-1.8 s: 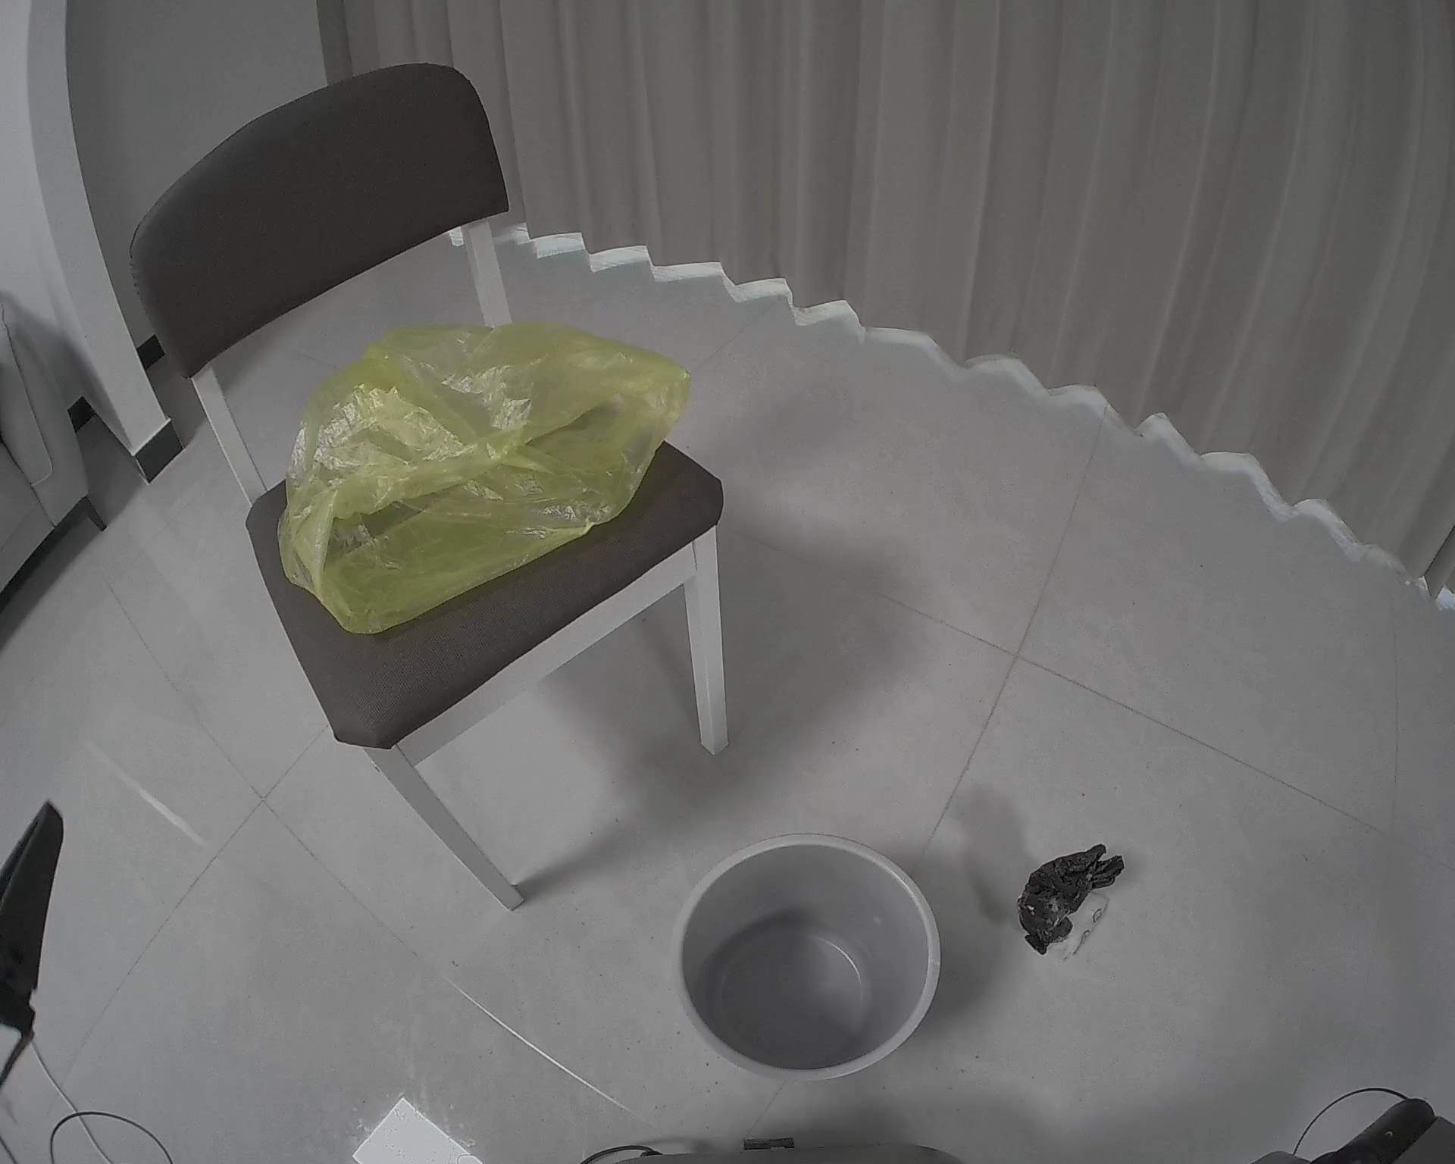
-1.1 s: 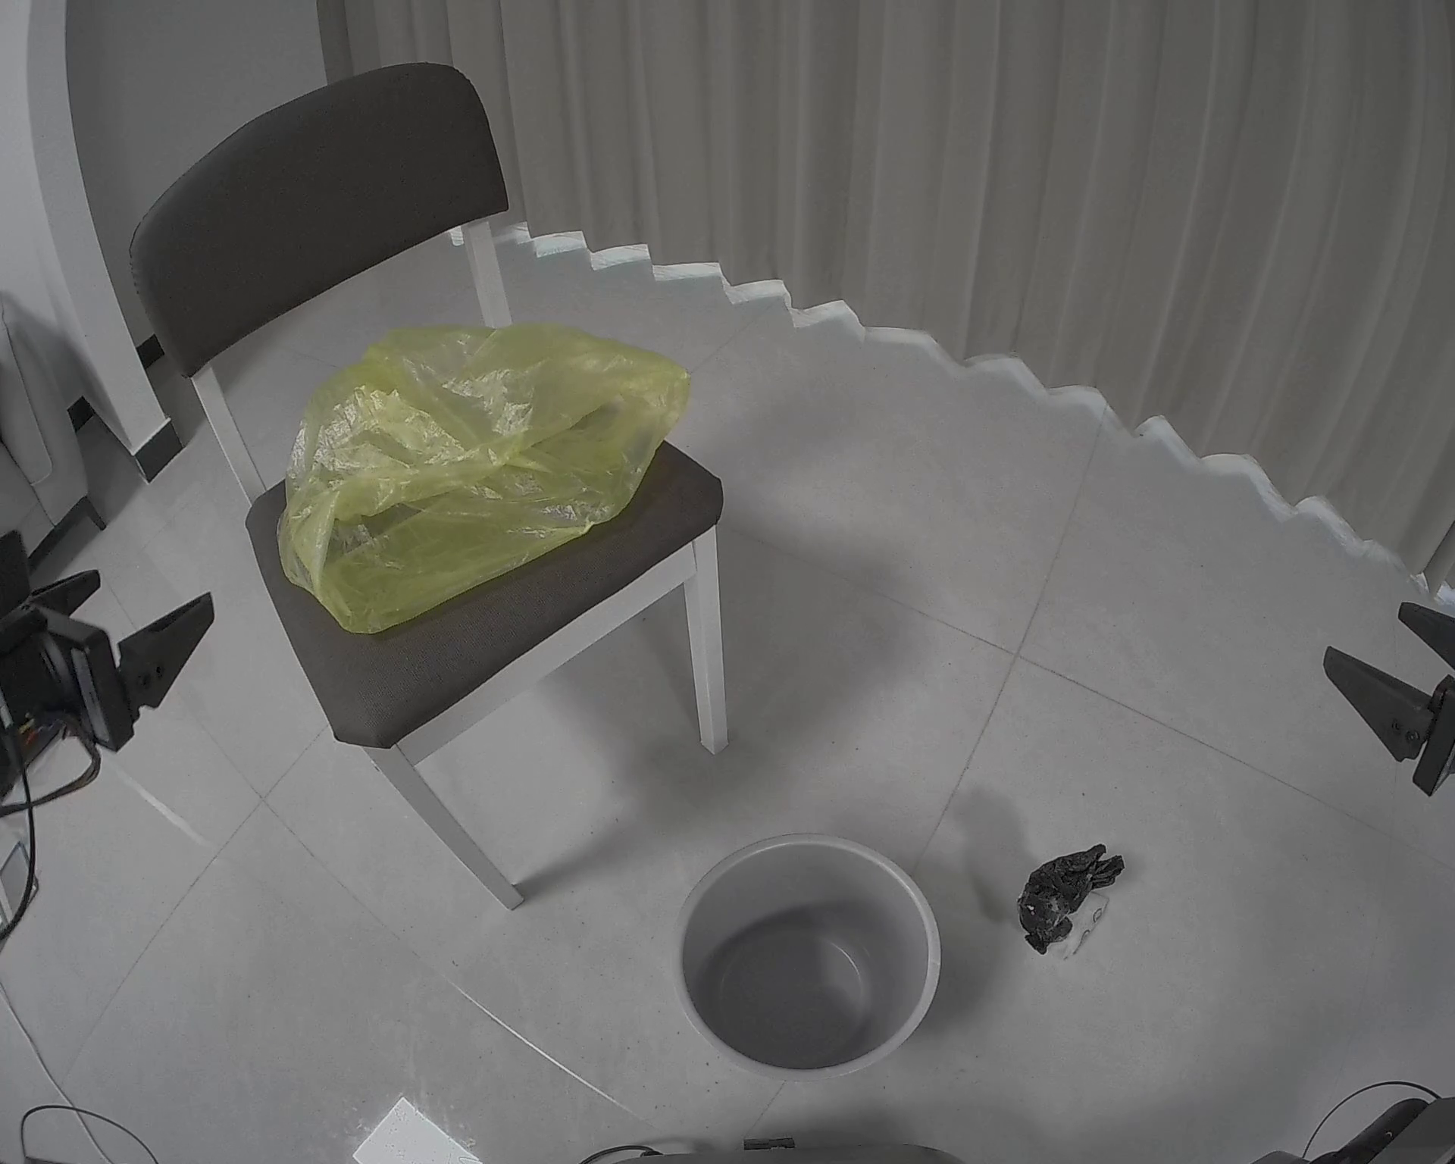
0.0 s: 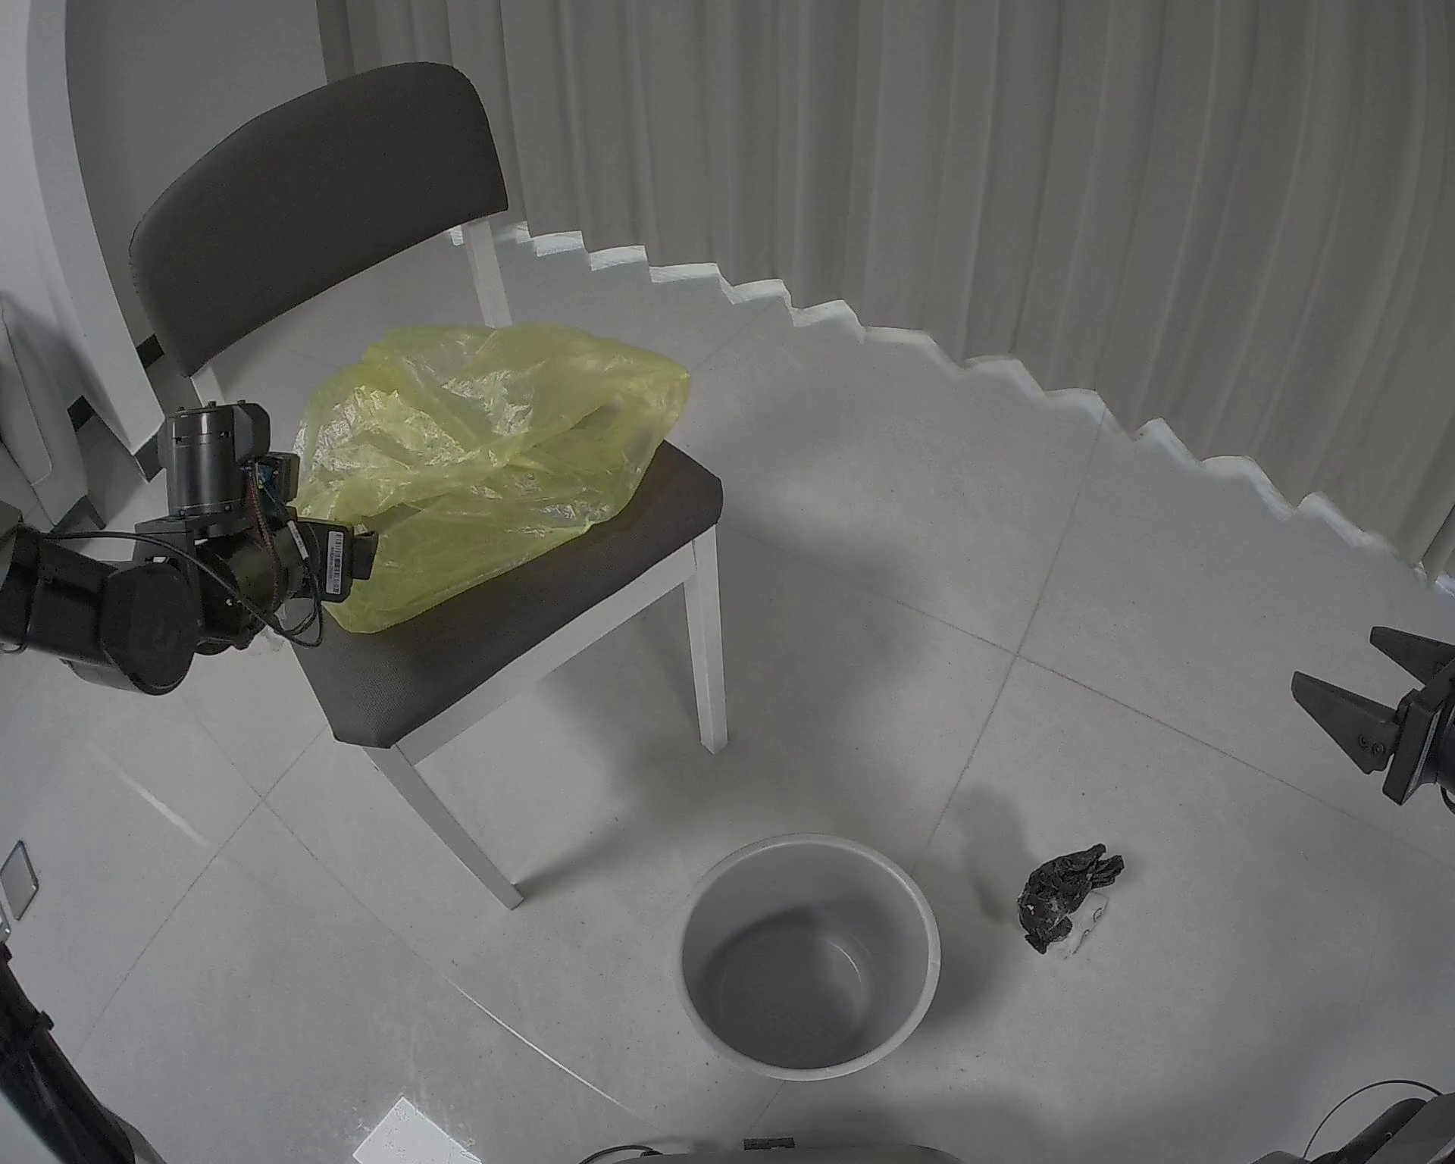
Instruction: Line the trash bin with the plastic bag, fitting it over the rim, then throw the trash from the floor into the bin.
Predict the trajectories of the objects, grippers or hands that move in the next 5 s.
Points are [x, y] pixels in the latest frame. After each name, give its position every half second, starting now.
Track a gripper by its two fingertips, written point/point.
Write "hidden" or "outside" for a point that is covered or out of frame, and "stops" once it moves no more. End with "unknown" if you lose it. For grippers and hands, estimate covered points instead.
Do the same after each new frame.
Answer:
yellow plastic bag: [471, 466] [477, 462] [487, 455] [487, 502] [590, 637] [693, 771] [682, 747] [673, 741] [649, 772] [623, 769] [607, 755]
robot's left gripper: [268, 532]/[373, 548] [319, 553]/[335, 555] [357, 525]/[362, 526] [441, 492]/[443, 497] [501, 700]/[501, 712] [545, 757]/[545, 771] [540, 670]/[540, 683] [542, 718]/[542, 732] [550, 690]/[550, 703] [531, 664]/[531, 678] [525, 652]/[525, 667]
robot's right gripper: [1299, 678]/[1373, 638] [1297, 681]/[1371, 641] [1289, 660]/[1359, 626] [1246, 555]/[1284, 529] [1116, 468]/[1167, 464] [1045, 585]/[1104, 570] [1019, 755]/[1076, 695] [985, 569]/[1048, 540] [924, 757]/[991, 704] [915, 743]/[981, 686] [854, 794]/[926, 737]

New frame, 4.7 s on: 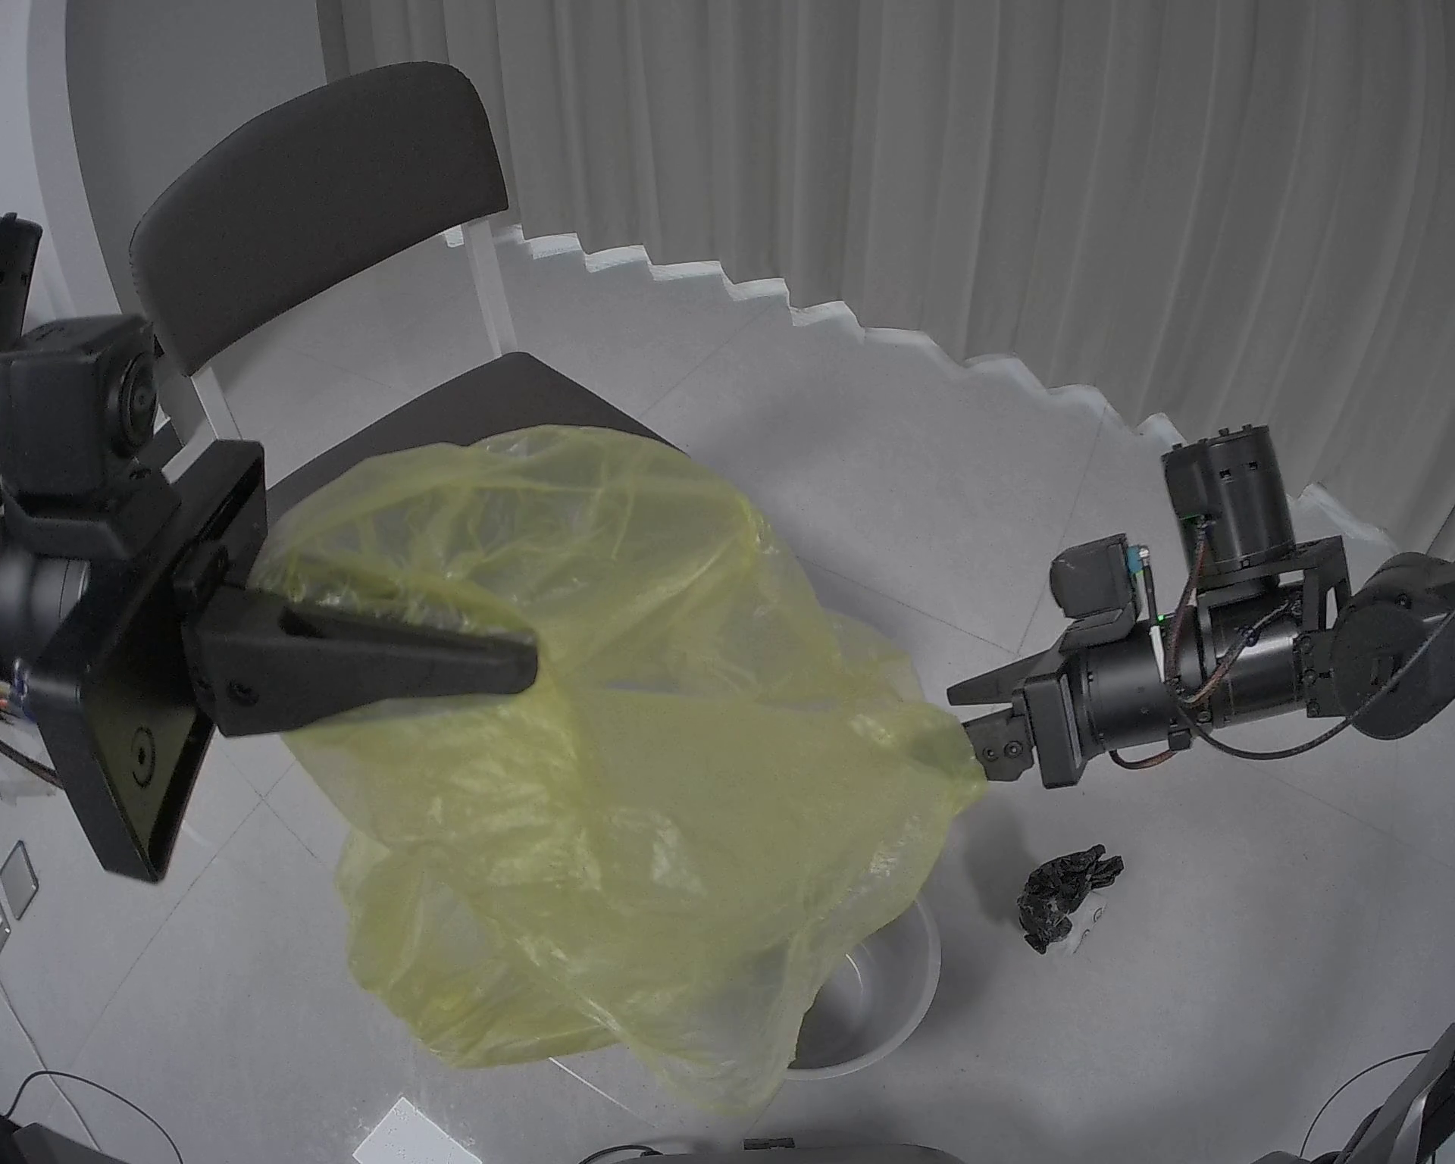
yellow plastic bag: [616, 757] [601, 754] [586, 751] [598, 740] [670, 742] [730, 741] [850, 855] [852, 880] [848, 897] [842, 946] [824, 976]
robot's left gripper: [527, 669]/[527, 684] [529, 623]/[529, 637] [530, 563]/[530, 576] [533, 586]/[533, 599] [510, 663]/[513, 674] [501, 650]/[509, 654] [675, 857]/[683, 860] [738, 880]/[745, 883] [727, 941]/[733, 943] [732, 983]/[738, 986] [691, 1031]/[696, 1033]
robot's right gripper: [884, 757]/[953, 702] [836, 797]/[911, 750] [800, 742]/[877, 728] [833, 748]/[873, 739] [939, 744]/[943, 743] [1027, 754]/[1031, 752] [1038, 816]/[1042, 813] [991, 842]/[995, 838] [966, 855]/[969, 852] [968, 903]/[972, 901] [946, 936]/[950, 933]

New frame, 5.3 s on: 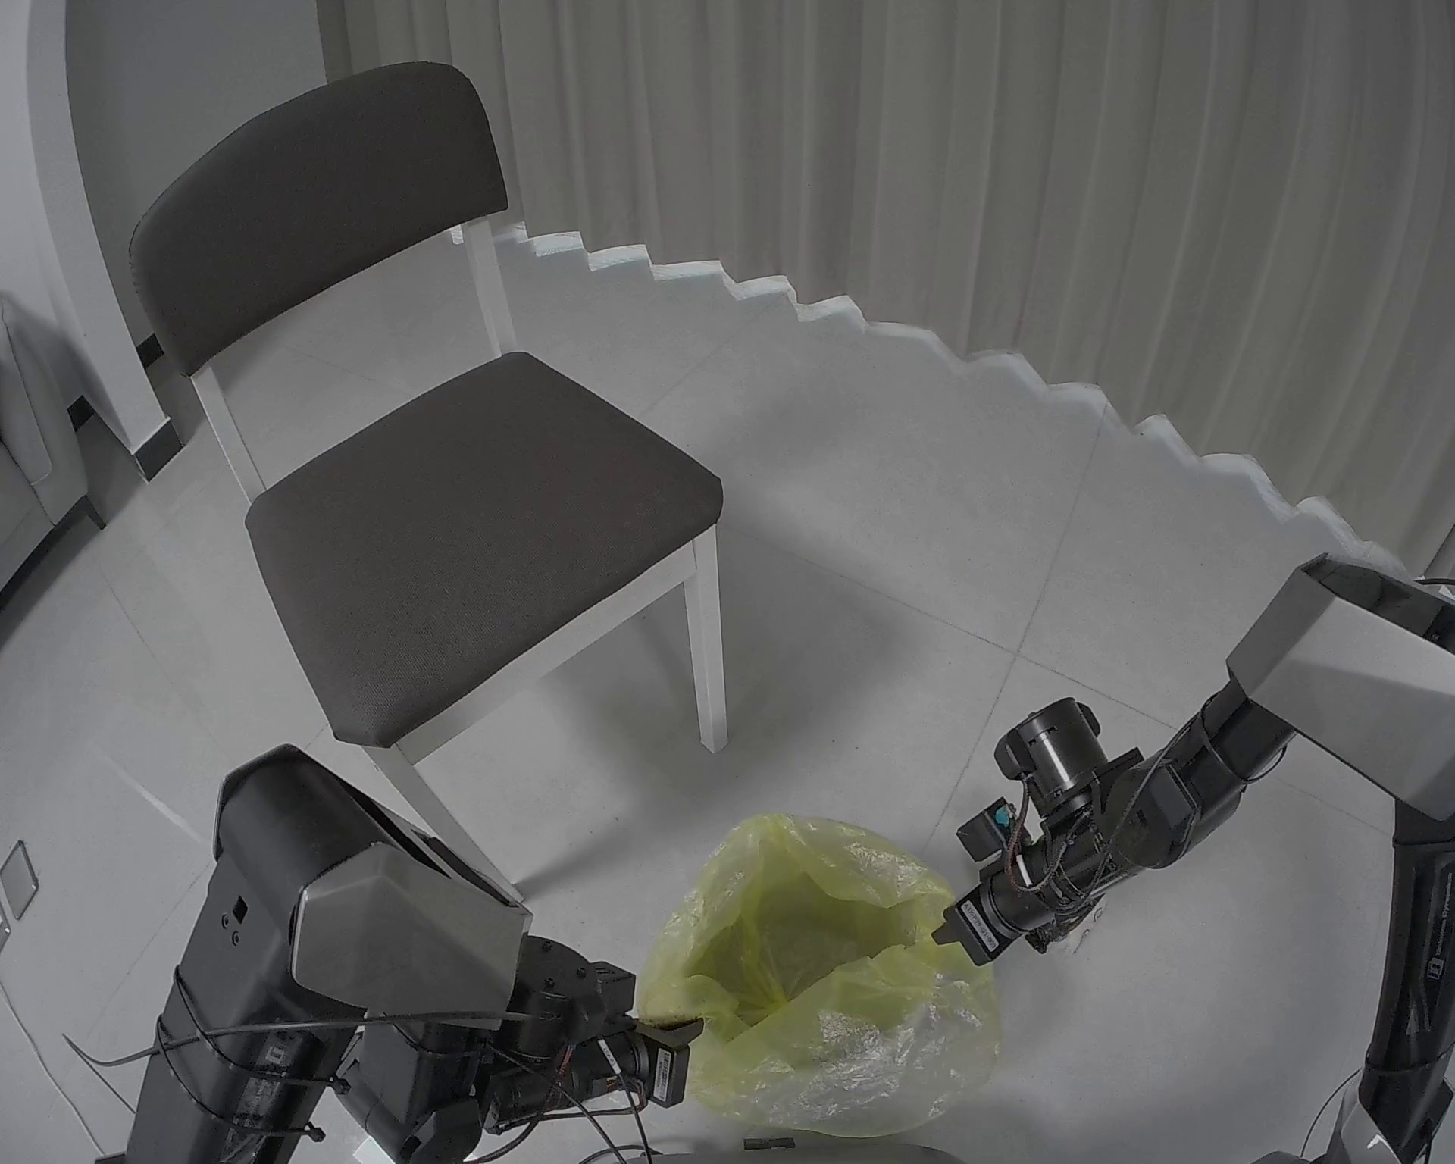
yellow plastic bag: [821, 978] [814, 978] [818, 968] [811, 954] [811, 945] stops
robot's left gripper: [695, 1028]/[700, 1030] [684, 1006]/[689, 1009] [693, 1000]/[697, 1002] [640, 986]/[737, 1031] [632, 966]/[732, 1009] [618, 945]/[718, 982] [611, 913]/[711, 945] [600, 893]/[697, 921] [606, 890]/[703, 917] stops
robot's right gripper: [938, 938]/[942, 935] [941, 973]/[1009, 913] [899, 862]/[970, 803] [831, 873]/[900, 813] [864, 821]/[867, 818] [855, 786]/[858, 783] [827, 834]/[888, 791] [889, 834]/[958, 786] [873, 910]/[940, 850] [912, 849]/[915, 846] [912, 845]/[915, 842]

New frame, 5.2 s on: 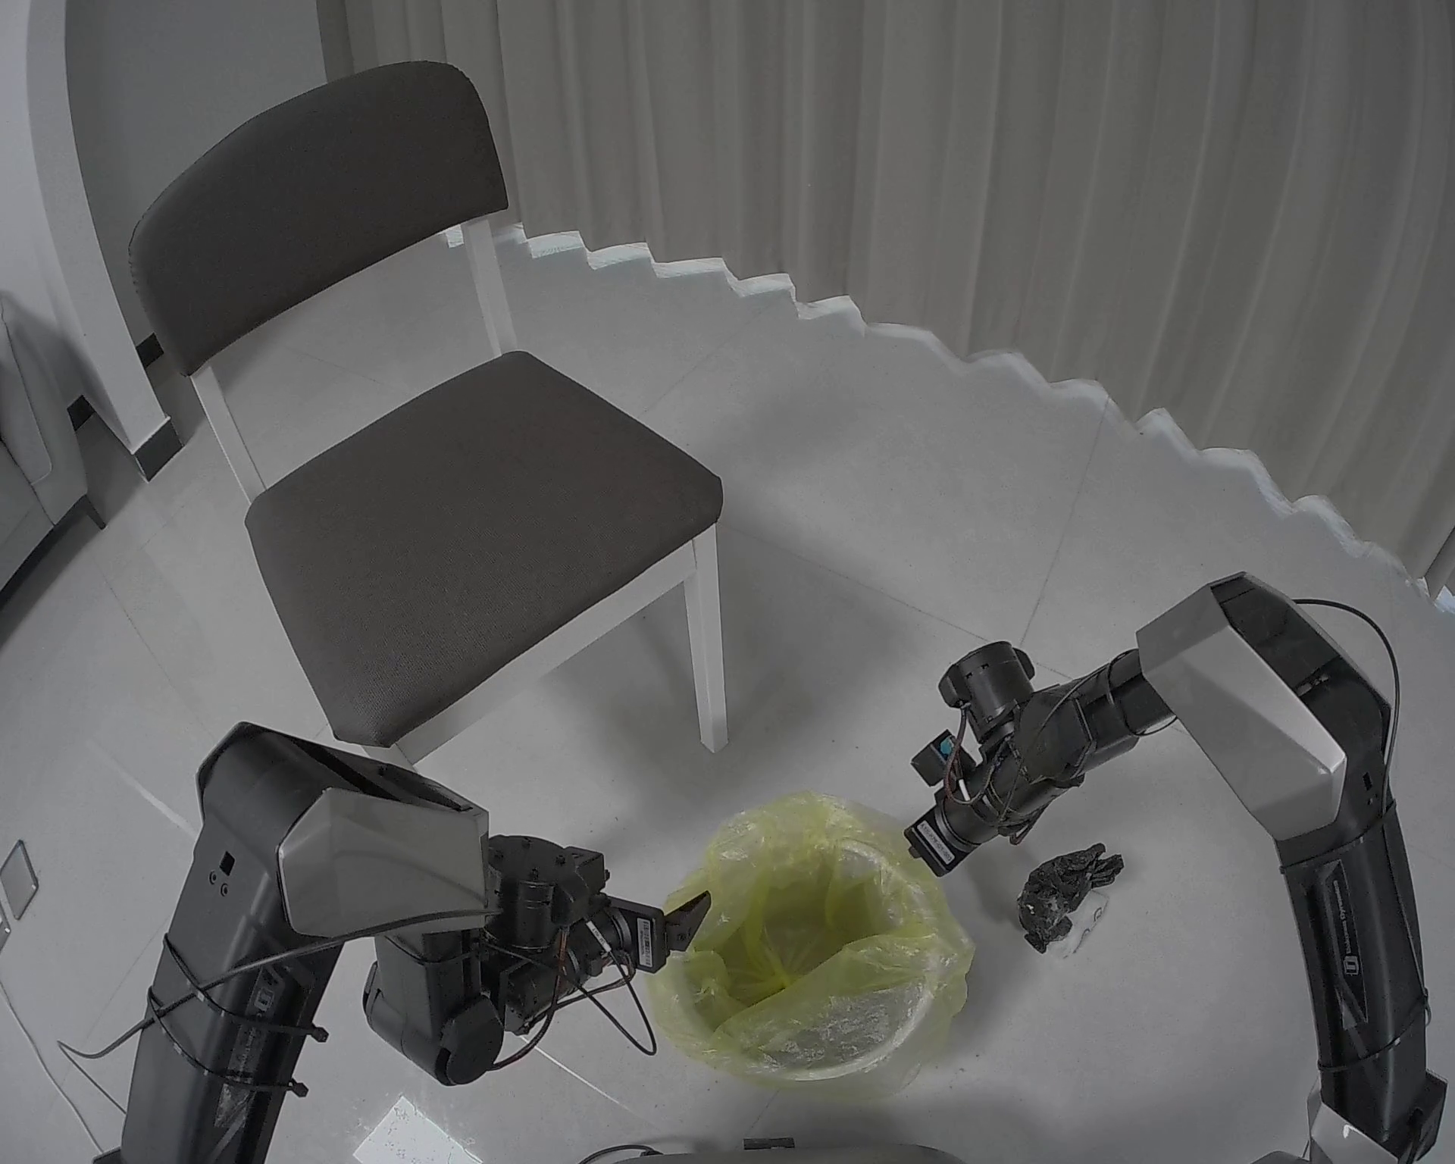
robot's left gripper: [610, 880]/[706, 904] [628, 889]/[725, 920] [637, 892]/[733, 923] [677, 888]/[683, 890] [663, 872]/[668, 874] [666, 785]/[670, 786] [681, 787]/[686, 788] [692, 846]/[697, 847] [669, 880]/[673, 881] [630, 864]/[722, 886] [623, 856]/[718, 878]
robot's right gripper: [914, 853]/[917, 850] [946, 800]/[949, 798] [915, 818]/[983, 763] [950, 796]/[1019, 743] [949, 810]/[1017, 757] [947, 819]/[1015, 767] [941, 813]/[1008, 761] [934, 824]/[1000, 772] [904, 847]/[969, 794] [892, 860]/[956, 807] [913, 828]/[923, 820]

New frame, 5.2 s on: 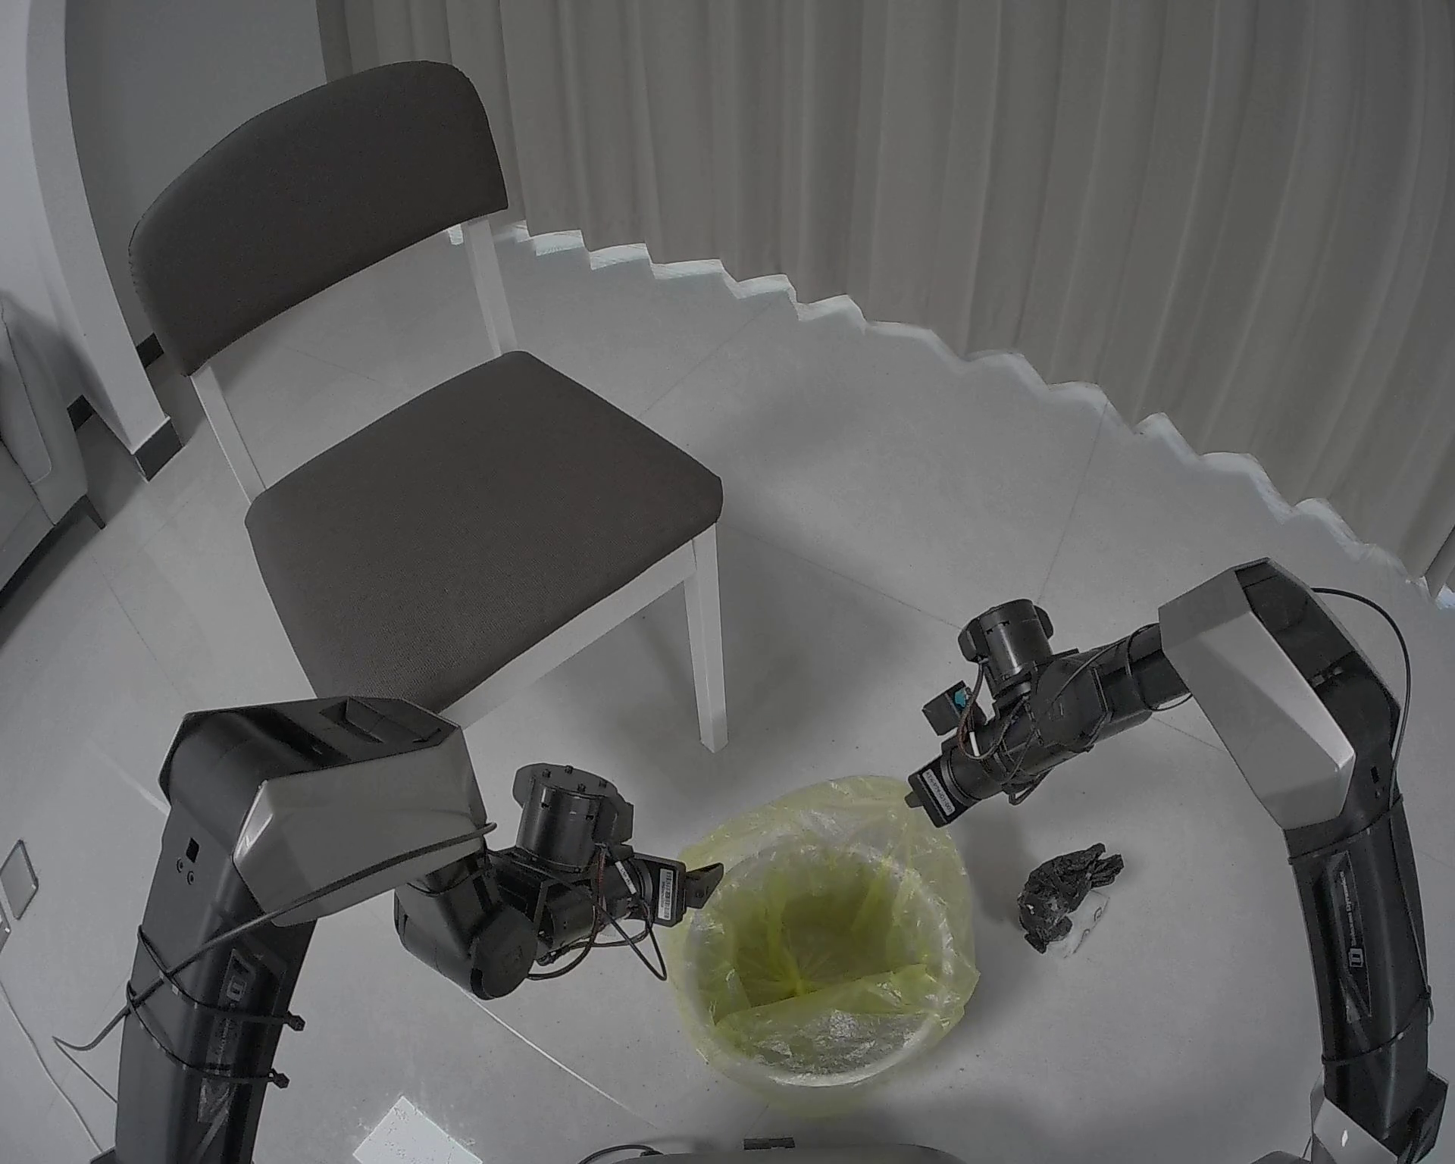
yellow plastic bag: [823, 939] [818, 945] [813, 950] [807, 955] [797, 956] [806, 961] [828, 974] stops
gray round trash bin: [821, 959] [817, 962] [814, 964] [810, 966] [806, 967] [814, 970] [834, 979] stops
robot's left gripper: [624, 854]/[718, 876] [630, 848]/[725, 870] [618, 844]/[711, 865] [625, 861]/[705, 879] [656, 866]/[661, 867] [681, 888]/[686, 889] [632, 875]/[727, 899] [612, 868]/[710, 891] [608, 851]/[709, 876] stops
robot's right gripper: [910, 803]/[914, 801] [899, 848]/[902, 846] [897, 846]/[962, 800] [932, 820]/[999, 776] [970, 799]/[1036, 760] [985, 808]/[1048, 769] [979, 813]/[1042, 771] [949, 845]/[1012, 794] [896, 886]/[962, 821] [885, 919]/[944, 839] [910, 894]/[920, 880]

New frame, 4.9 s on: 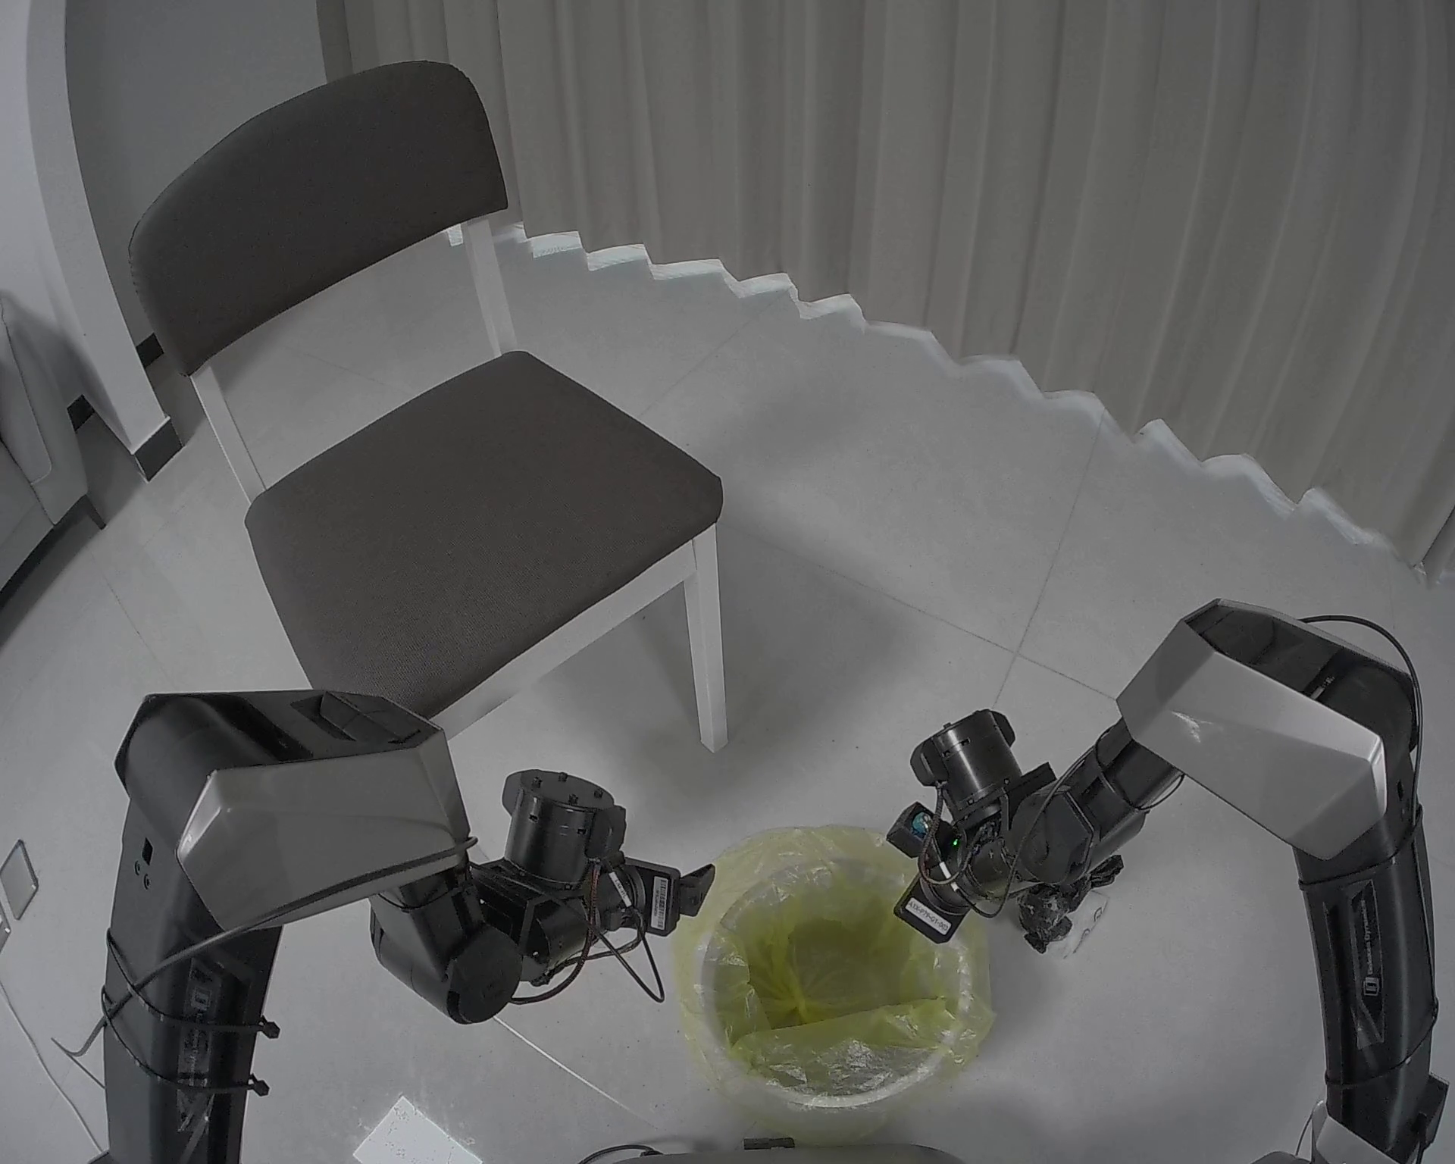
yellow plastic bag: [834, 978] [837, 951] [842, 900] [844, 869] stops
gray round trash bin: [839, 982] [839, 957] [844, 905] [847, 873] stops
robot's right gripper: [900, 911]/[930, 868] [909, 862]/[916, 852] [918, 797]/[926, 788] [908, 811]/[962, 753] [900, 852]/[960, 782] [841, 921]/[898, 843] [829, 928]/[885, 849] [817, 963]/[869, 885] [822, 970]/[871, 901] [824, 980]/[872, 913] [849, 956]/[854, 950]

